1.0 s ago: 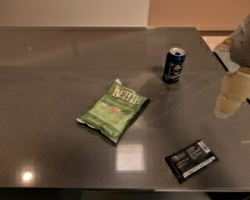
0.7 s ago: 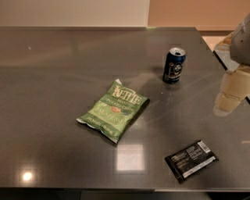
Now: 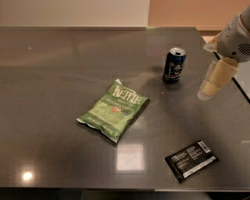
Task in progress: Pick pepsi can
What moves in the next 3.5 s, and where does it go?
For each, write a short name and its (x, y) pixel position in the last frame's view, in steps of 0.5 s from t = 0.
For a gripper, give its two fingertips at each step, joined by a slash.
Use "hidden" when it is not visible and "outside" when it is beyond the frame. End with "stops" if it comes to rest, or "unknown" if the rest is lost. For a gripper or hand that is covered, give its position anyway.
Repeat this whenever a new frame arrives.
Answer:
blue pepsi can: (174, 66) (174, 66) (174, 66) (174, 66) (174, 66) (174, 64) (173, 58) (172, 52)
robot gripper: (203, 97)/(206, 47) (190, 85)/(198, 42) (184, 77)/(195, 38) (178, 73)/(192, 38) (174, 73)/(186, 43) (171, 70)/(182, 46) (170, 62)/(179, 42) (170, 55)/(177, 39)

